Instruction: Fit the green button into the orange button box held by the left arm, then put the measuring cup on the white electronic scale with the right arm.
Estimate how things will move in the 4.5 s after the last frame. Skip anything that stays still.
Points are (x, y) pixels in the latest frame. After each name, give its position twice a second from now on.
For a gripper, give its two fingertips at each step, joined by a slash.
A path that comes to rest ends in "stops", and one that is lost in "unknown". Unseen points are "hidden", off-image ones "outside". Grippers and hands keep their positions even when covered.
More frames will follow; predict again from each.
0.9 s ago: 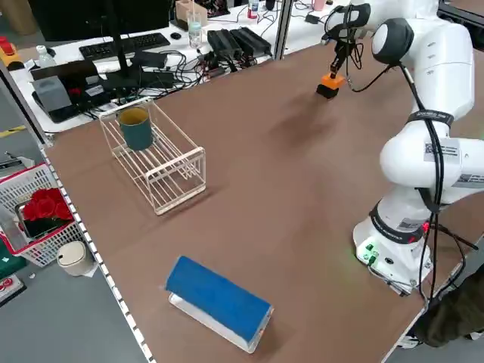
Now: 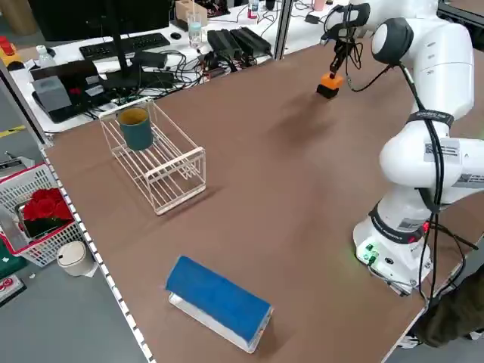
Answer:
black robot gripper: (331, 77)/(334, 76) (331, 77)/(334, 76) (331, 77)/(333, 76) (331, 77)/(333, 76) (330, 77)/(333, 76) (327, 68)/(329, 67) (317, 48)/(319, 47) (286, 32)/(288, 30) outside outside

